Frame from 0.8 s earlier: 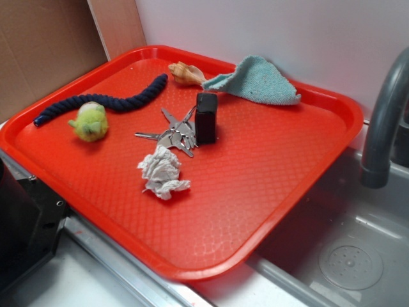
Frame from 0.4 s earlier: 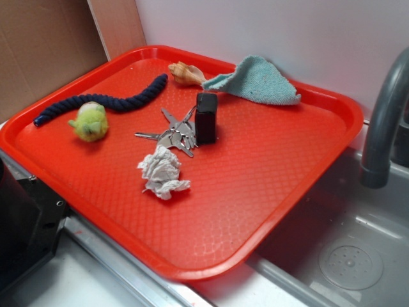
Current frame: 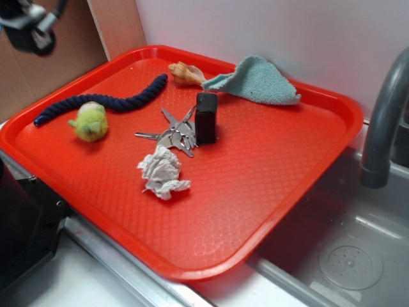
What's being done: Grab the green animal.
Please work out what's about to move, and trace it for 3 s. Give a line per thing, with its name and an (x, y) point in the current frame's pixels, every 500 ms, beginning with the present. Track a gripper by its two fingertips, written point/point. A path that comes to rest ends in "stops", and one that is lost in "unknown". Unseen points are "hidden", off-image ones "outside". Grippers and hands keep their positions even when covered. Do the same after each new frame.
green plush bird: (90, 122) (90, 122) (90, 122) (90, 122) (85, 121) (39, 88) (24, 29)
robot's right gripper: outside/(43, 50) (15, 78)/(63, 82) (29, 85)/(77, 84) (67, 116)/(110, 109) (87, 127)/(120, 122) (55, 86)/(86, 89) (48, 32)/(78, 42)

